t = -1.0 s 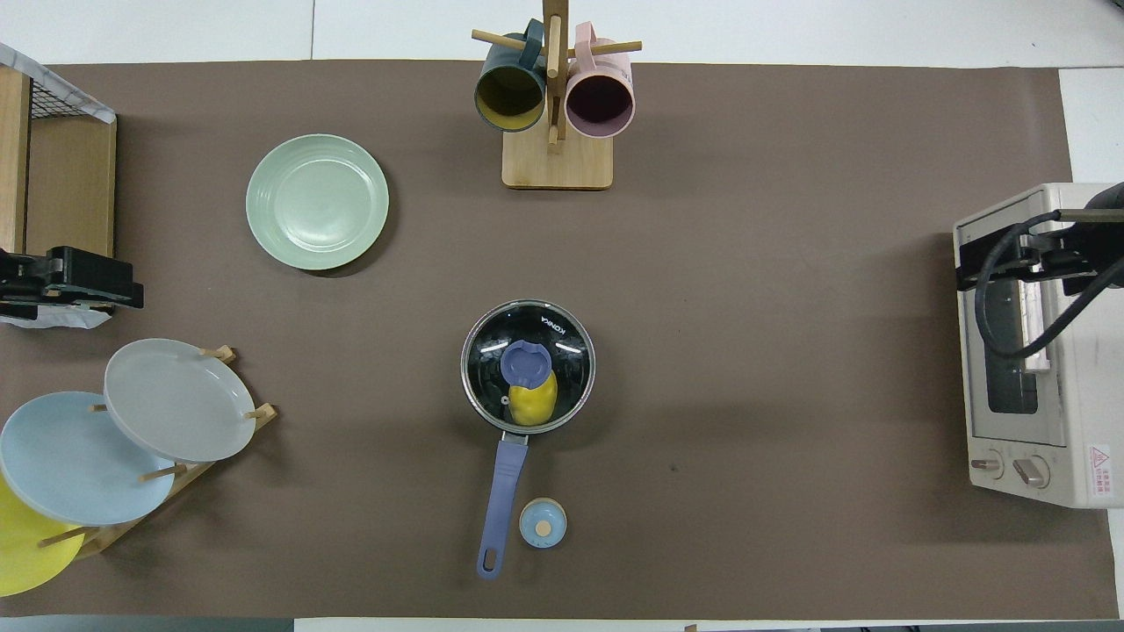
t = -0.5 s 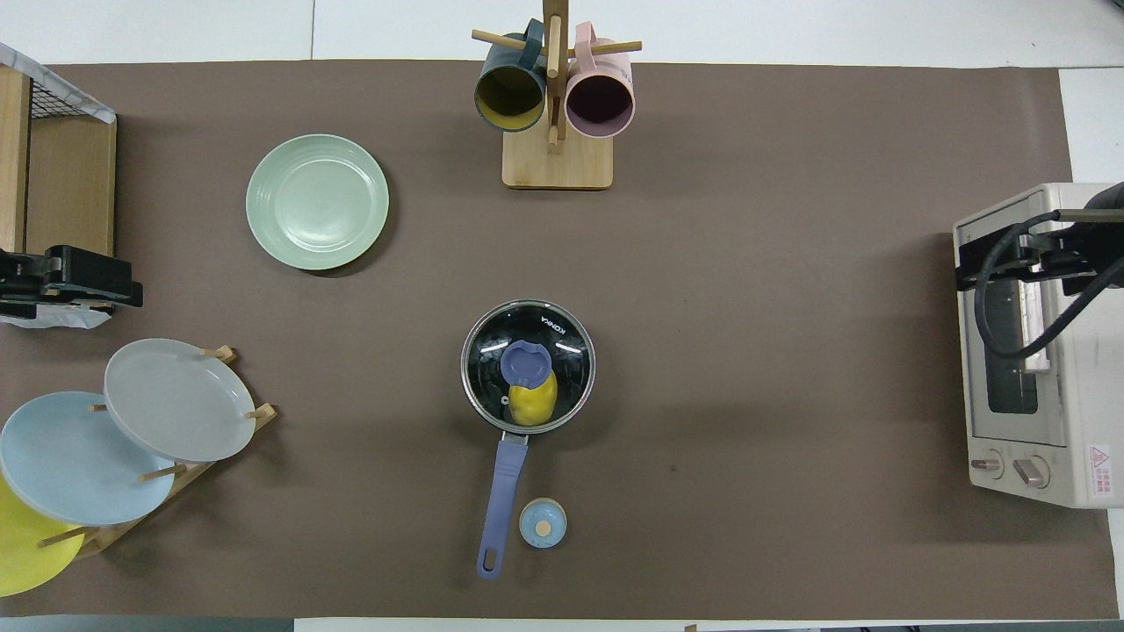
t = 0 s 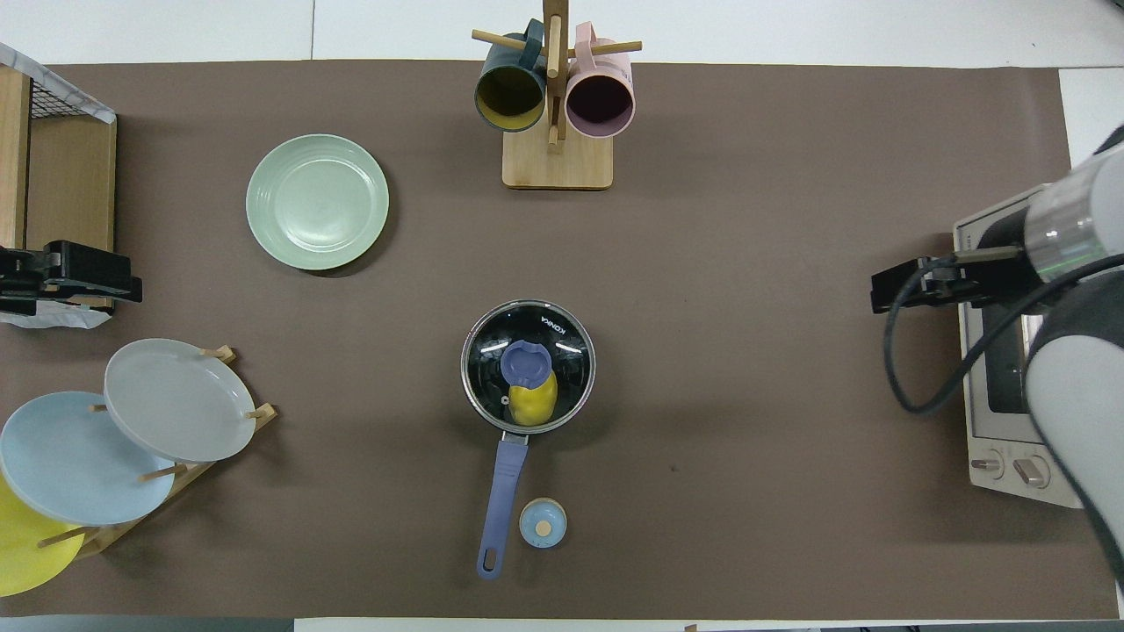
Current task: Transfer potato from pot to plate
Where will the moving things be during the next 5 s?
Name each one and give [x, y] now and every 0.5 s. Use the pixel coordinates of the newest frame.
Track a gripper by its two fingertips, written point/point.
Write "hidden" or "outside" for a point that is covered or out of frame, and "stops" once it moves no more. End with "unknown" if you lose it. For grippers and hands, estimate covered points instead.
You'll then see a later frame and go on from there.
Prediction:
glass lid with blue knob: [527, 365] [527, 365] [527, 365] [527, 365] [527, 365] [539, 355] [580, 321] [693, 292] [807, 293] [820, 306] [822, 309]
robot's left gripper: [127, 290]/[25, 304] [142, 272]/[45, 293] [145, 270]/[48, 292] [147, 270]/[49, 291] [168, 276]/[71, 294] [176, 278]/[79, 296] [175, 278]/[78, 296] [336, 296]/[245, 311] [532, 347]/[458, 356] [556, 362]/[490, 368] [557, 370]/[493, 375]
robot's right gripper: [970, 297]/[879, 302] [655, 325]/[570, 331] [574, 378]/[501, 386] [567, 368]/[497, 378] [564, 358]/[496, 369] [551, 357]/[504, 365] [573, 330]/[521, 338] [775, 245]/[727, 260] [844, 285]/[802, 298] [851, 292]/[810, 304] [890, 266]/[825, 285]

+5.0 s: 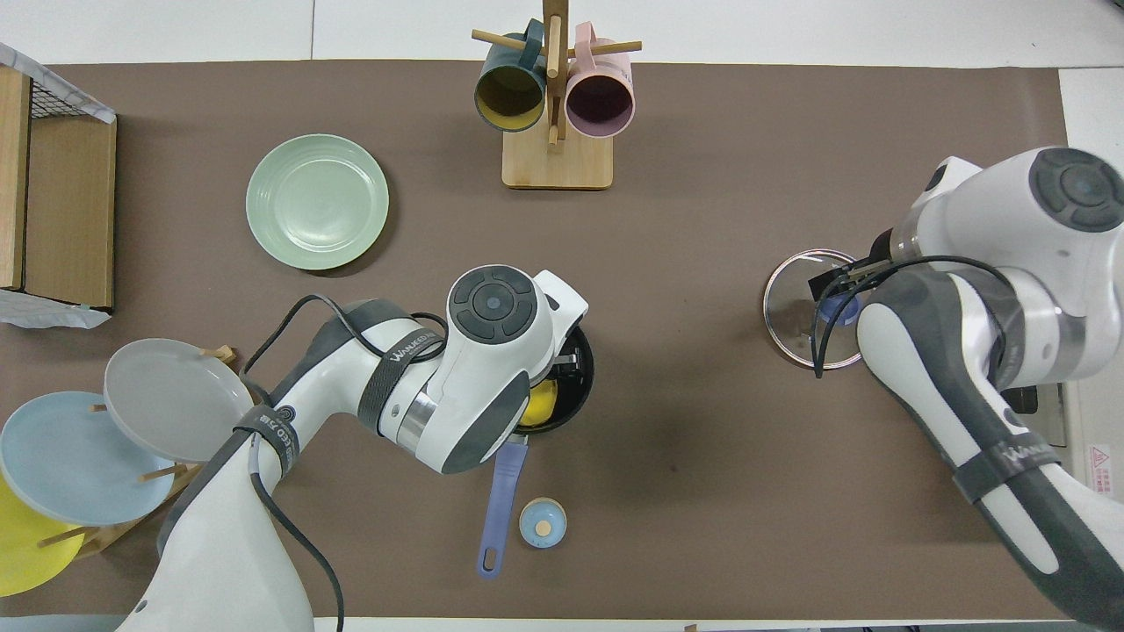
yellow potato: [532, 391] [532, 391] [527, 390] [520, 383] [332, 239] [311, 207] stops
robot's left gripper: [557, 370]/[493, 375] [558, 371]/[495, 375] [544, 370]/[505, 373] [533, 351]/[491, 356] [354, 207]/[307, 219] [316, 170]/[277, 176] [322, 182]/[284, 187] [320, 163]/[256, 169] [188, 156]/[101, 170] [120, 280]/[17, 295] [164, 290]/[66, 302]
robot's right gripper: [884, 271]/[819, 290] [1014, 236]/[925, 257] [1054, 285]/[959, 306] [1070, 294]/[975, 311] [1073, 294]/[977, 310] [1083, 294]/[986, 310] stops

